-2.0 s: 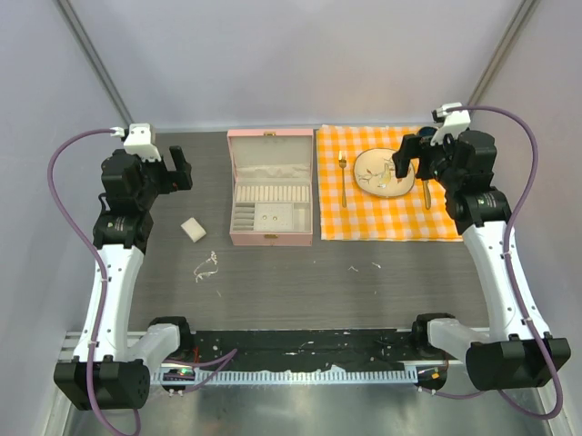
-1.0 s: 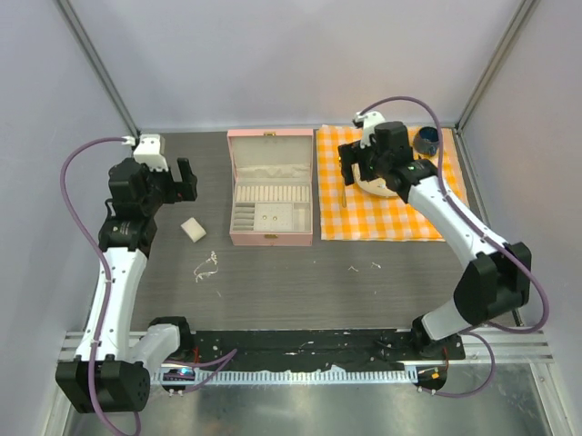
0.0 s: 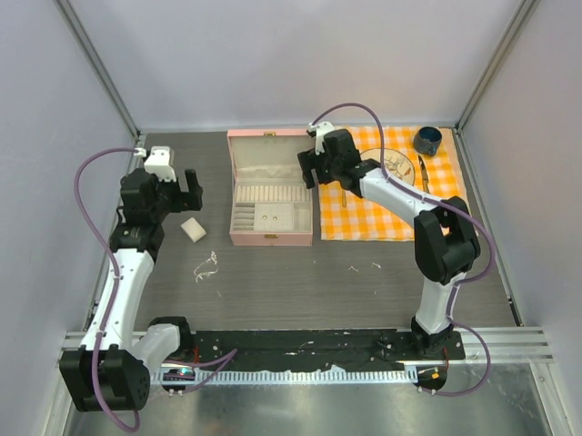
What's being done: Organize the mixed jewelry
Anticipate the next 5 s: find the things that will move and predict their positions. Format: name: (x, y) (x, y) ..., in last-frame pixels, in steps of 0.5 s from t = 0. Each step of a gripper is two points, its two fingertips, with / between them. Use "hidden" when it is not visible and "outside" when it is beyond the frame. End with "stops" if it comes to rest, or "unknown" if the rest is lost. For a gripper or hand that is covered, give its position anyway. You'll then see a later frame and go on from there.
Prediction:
robot's left gripper: (167, 187)/(200, 188) (168, 188)/(202, 190) (166, 188)/(200, 190) (167, 200)/(200, 205) (167, 203)/(200, 209) (168, 203)/(200, 210) (172, 216)/(203, 221) (179, 232)/(209, 232) (184, 231)/(213, 230) (183, 228)/(207, 228) (183, 227)/(203, 227)
robot's right gripper: (304, 178)/(326, 168) (293, 173)/(312, 157) (296, 163)/(307, 152) (300, 162)/(306, 156) (309, 160)/(316, 155) (314, 160)/(321, 155) stops

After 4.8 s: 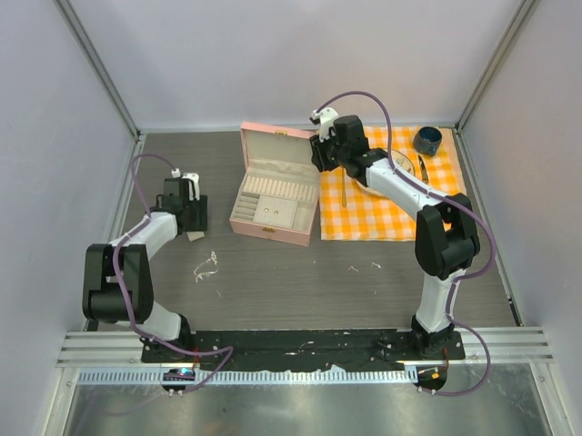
small cream cushion: (194, 230) (194, 229) (200, 222) hidden hidden hidden hidden (301, 213) stops
robot's left gripper: (183, 225)/(202, 225) (185, 228)/(202, 228) (194, 220)/(208, 221) (244, 175)/(258, 180) (285, 196)/(298, 202) (294, 205)/(306, 212) (293, 210)/(306, 216) (296, 211)/(309, 216) (296, 211)/(310, 216) (296, 212)/(310, 217) (290, 211)/(309, 219)
robot's right gripper: (315, 160)/(322, 157) (315, 161)/(322, 157) (315, 161)/(322, 157) (315, 168)/(330, 160) (320, 169)/(340, 159) (328, 166)/(350, 157) (333, 173)/(354, 164) (336, 176)/(357, 166) (339, 176)/(360, 166) stops

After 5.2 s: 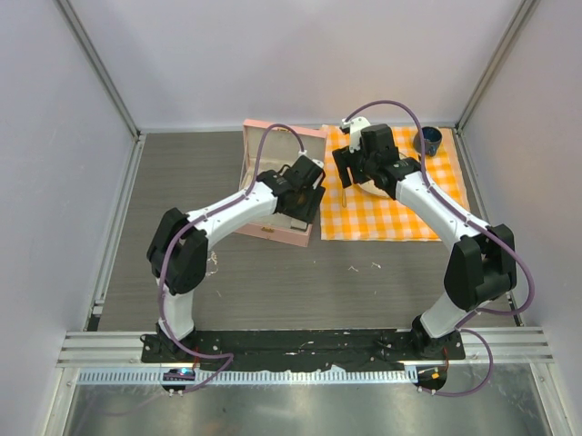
silver chain necklace: (206, 266) (206, 266) (206, 266) (206, 266) (206, 266) (206, 266) (206, 266) (206, 266) (206, 267) (211, 258) (220, 239)
robot's left gripper: (290, 211)/(310, 219) (285, 201)/(306, 210) (231, 195)/(251, 207) (192, 228)/(210, 240) (196, 244)/(210, 257) (198, 252)/(210, 264) (203, 259)/(207, 263) (205, 260)/(205, 260) (208, 259)/(208, 259) (212, 249)/(213, 249) (221, 224)/(221, 224)
robot's right gripper: (342, 176)/(363, 166) (343, 180)/(365, 170) (345, 187)/(366, 175) (340, 203)/(358, 190) (339, 211)/(356, 199) (340, 213)/(356, 200) (340, 213)/(356, 200) (340, 212)/(356, 200) (330, 209)/(345, 196) (311, 215)/(324, 199) (291, 210)/(302, 189)

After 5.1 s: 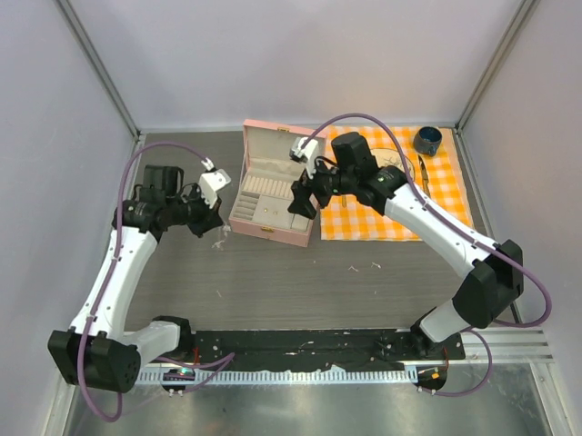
silver chain necklace: (221, 237) (245, 230) (257, 219) (259, 215) (261, 212) (263, 210) (264, 212) (264, 212) (265, 210) (266, 210) (268, 203)
robot's left gripper: (223, 222)/(223, 222) (248, 210)/(248, 210) (259, 200)/(259, 200) (261, 196)/(261, 196) stops
robot's right gripper: (289, 210)/(299, 189) (275, 204)/(284, 182) (266, 210)/(274, 188) (263, 212)/(270, 191) (263, 209)/(269, 192) (265, 205)/(268, 196) (264, 207)/(268, 194) (263, 206)/(268, 193) (264, 203)/(268, 192) (265, 199)/(268, 193) (269, 194)/(271, 191)

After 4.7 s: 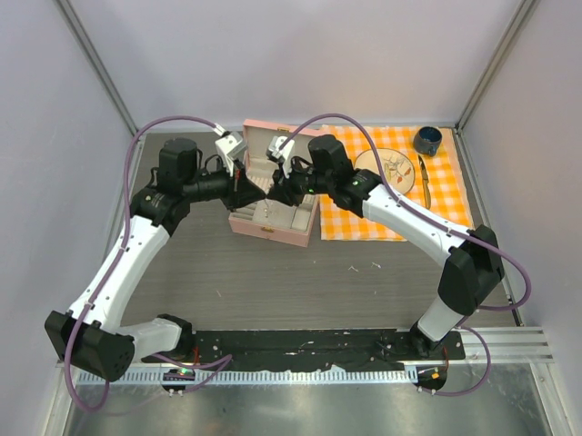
silver chain necklace: (266, 208) (270, 199) (274, 187) (279, 168) (280, 156) (279, 151) (278, 148) (281, 151) (285, 152) (289, 150) (291, 150)
robot's left gripper: (266, 194)/(266, 194) (263, 188)/(263, 188) (268, 176)/(268, 176) (273, 155)/(273, 155) (277, 144)/(277, 144) (273, 137)/(273, 137) (270, 132)/(270, 132) (270, 140)/(271, 140) (272, 146)/(282, 154) (275, 152)/(285, 161) (279, 154)/(289, 161)
robot's right gripper: (267, 196)/(269, 193) (273, 193)/(274, 190) (279, 178)/(281, 175) (287, 160)/(289, 158) (293, 147)/(295, 145) (291, 147)/(293, 145) (292, 145)/(294, 143) (293, 146)/(295, 144) (292, 148)/(294, 146) (291, 144)/(293, 143) (289, 143)/(291, 141)

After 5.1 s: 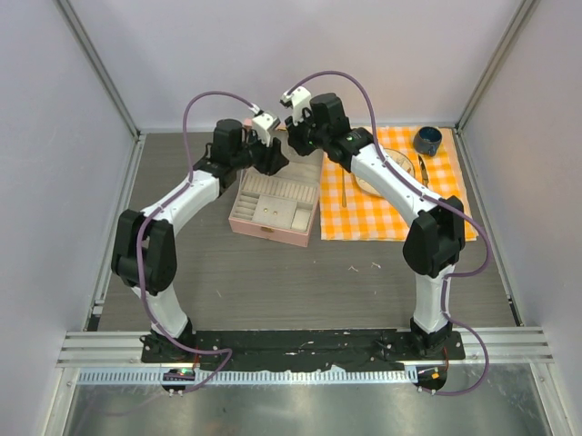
robot's left gripper: (280, 154)/(289, 161) (283, 149)/(291, 155) (287, 148)/(291, 152) (290, 149)/(292, 150) (289, 148)/(289, 148) (283, 143)/(283, 144) (280, 141)/(280, 141) (276, 141)/(277, 141) stops

